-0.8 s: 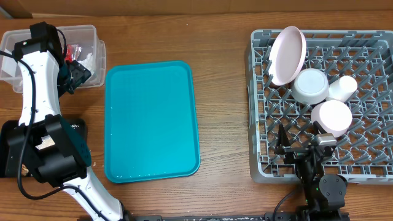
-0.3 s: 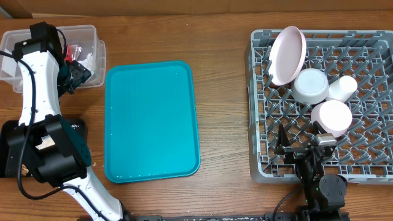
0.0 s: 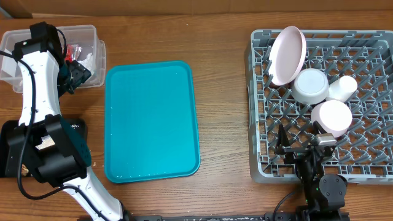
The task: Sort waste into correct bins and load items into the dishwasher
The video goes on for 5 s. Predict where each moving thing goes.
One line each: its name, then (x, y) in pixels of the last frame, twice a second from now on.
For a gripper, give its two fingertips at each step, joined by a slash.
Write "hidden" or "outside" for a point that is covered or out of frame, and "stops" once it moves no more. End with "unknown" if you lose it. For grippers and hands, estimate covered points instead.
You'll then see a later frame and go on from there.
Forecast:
robot's left gripper: (60, 103)/(83, 83) (60, 103)/(83, 83) (74, 74)/(104, 53) (81, 91)/(116, 71) (91, 114)/(125, 108) (101, 127)/(133, 124) (101, 132)/(132, 127) stops

